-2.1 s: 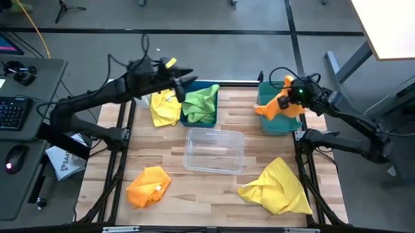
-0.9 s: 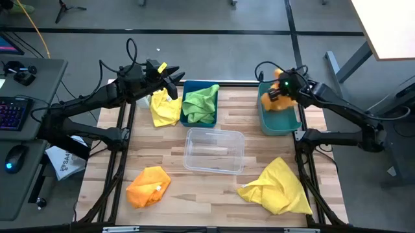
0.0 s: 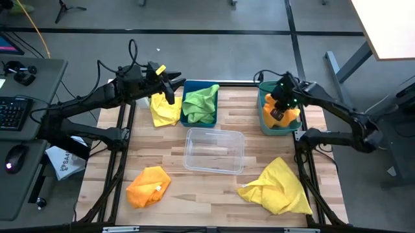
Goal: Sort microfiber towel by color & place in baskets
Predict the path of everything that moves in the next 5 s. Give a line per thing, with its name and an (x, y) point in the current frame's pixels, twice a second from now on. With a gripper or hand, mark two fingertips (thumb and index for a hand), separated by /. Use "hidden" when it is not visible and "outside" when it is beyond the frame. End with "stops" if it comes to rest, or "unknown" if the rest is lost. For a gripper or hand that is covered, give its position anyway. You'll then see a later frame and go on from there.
orange microfiber towel: (148, 187) (148, 187) (148, 187) (148, 187) (148, 187) (149, 187) (156, 179) (170, 133) (189, 102) (212, 85) (226, 75)
robot's left gripper: (181, 74)/(185, 79) (180, 73)/(184, 79) (178, 88)/(181, 93) (158, 164)/(159, 170) (146, 180)/(148, 187) (144, 189)/(146, 196) (150, 188)/(150, 190) (150, 141)/(150, 141) (204, 92)/(204, 92) (220, 82)/(220, 82) (223, 79)/(223, 79)
robot's right gripper: (274, 107)/(275, 106) (273, 115)/(278, 106) (256, 95)/(262, 87) (248, 104)/(251, 94) (248, 104)/(251, 94) (248, 104)/(252, 94) (249, 105)/(253, 95) (248, 108)/(251, 98) (239, 101)/(240, 93) (236, 78)/(241, 77) (229, 77)/(234, 78)

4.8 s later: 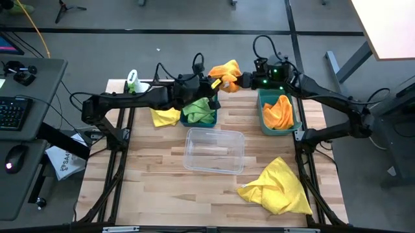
orange microfiber towel: (225, 76) (228, 75) (230, 76) (246, 87) (263, 98) (277, 107) stops
robot's left gripper: (224, 79)/(224, 79) (227, 82)/(227, 82) (211, 73)/(215, 79) (183, 80)/(189, 86) (176, 76)/(182, 82) (165, 71)/(171, 77) (167, 72)/(172, 78) (169, 75)/(173, 82) (169, 79)/(173, 85) (168, 77)/(172, 83) (166, 74)/(171, 80)
robot's right gripper: (231, 79)/(237, 80) (229, 76)/(232, 76) (237, 74)/(238, 74) (282, 75)/(282, 75) (286, 75)/(286, 75) (280, 104)/(280, 104) (274, 105)/(276, 105) (273, 101)/(283, 95) (273, 143)/(279, 139) (271, 177)/(276, 166) (272, 187)/(277, 174)

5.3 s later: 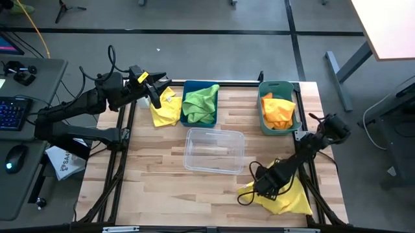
yellow microfiber towel: (278, 190) (276, 170) (250, 141) (214, 133) (213, 144) (217, 150) (218, 157) stops
yellow microfiber towel: (165, 107) (165, 107) (165, 107) (165, 107) (165, 107) (165, 107) (165, 107) (165, 107) (165, 107) (166, 108) (164, 118)
robot's left gripper: (166, 74)/(171, 80) (166, 74)/(171, 80) (166, 70)/(171, 77) (165, 66)/(170, 73) (170, 75)/(173, 81) (188, 101)/(188, 107) (183, 95)/(185, 103) (148, 110)/(154, 114) (153, 116)/(160, 116) (156, 116)/(163, 116) (157, 128)/(158, 128)
robot's right gripper: (272, 190)/(277, 178) (278, 177)/(278, 177) (263, 115)/(263, 115) (220, 134)/(220, 134) (209, 155)/(209, 155) (219, 148)/(219, 148) (218, 153)/(222, 142) (215, 130)/(222, 119) (215, 126)/(224, 117) (217, 128)/(226, 118) (218, 130)/(226, 121)

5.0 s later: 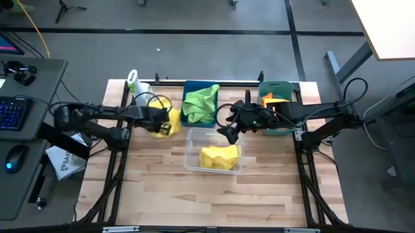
yellow microfiber towel: (164, 118) (165, 112) (195, 107) (207, 133) (220, 159) (218, 154) (217, 151) (217, 153) stops
robot's left gripper: (157, 128)/(158, 128) (162, 111)/(162, 111) (189, 106)/(189, 106) (209, 147)/(209, 147) (215, 158)/(215, 158) (213, 142)/(213, 142) (210, 142)/(211, 143) (207, 152)/(208, 159) (216, 140)/(214, 149) (225, 146)/(221, 151) (222, 154)/(217, 159)
robot's right gripper: (218, 130)/(226, 121) (221, 126)/(227, 115) (245, 102)/(252, 92) (247, 104)/(255, 94) (247, 103)/(256, 94) (247, 103)/(256, 94) (246, 103)/(255, 94) (245, 104)/(254, 95) stops

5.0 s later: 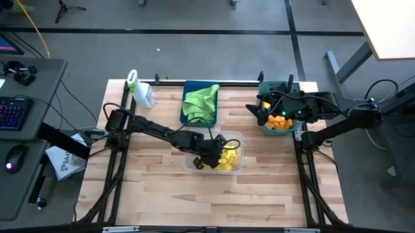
robot's left gripper: (222, 154)/(217, 159) (227, 142)/(223, 148) (190, 110)/(192, 119) (171, 114)/(172, 118) (169, 125)/(169, 125) (167, 125)/(167, 125) (169, 129)/(169, 129) stops
robot's right gripper: (247, 106)/(256, 98) (247, 106)/(256, 98) (246, 106)/(256, 97) (242, 109)/(252, 100) (240, 117)/(249, 109) (244, 120)/(248, 115) (258, 127)/(258, 127) (279, 131)/(280, 130) (259, 144)/(259, 143) (261, 124)/(261, 124) (266, 130)/(266, 130)

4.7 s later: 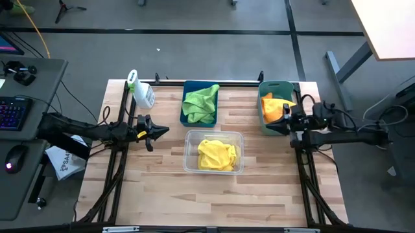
human hand: outside outside outside outside outside outside outside outside outside (0, 189)/(3, 183) (5, 168)/(18, 152)
robot's left gripper: (169, 130)/(169, 130) (169, 130)/(169, 130) (169, 130)/(169, 130) (169, 130)/(169, 130) (167, 128)/(167, 128) (158, 122)/(158, 122) (163, 130)/(163, 130) (163, 133)/(163, 133) stops
robot's right gripper: (266, 126)/(266, 126) (264, 133)/(264, 133) (260, 135)/(260, 135) stops

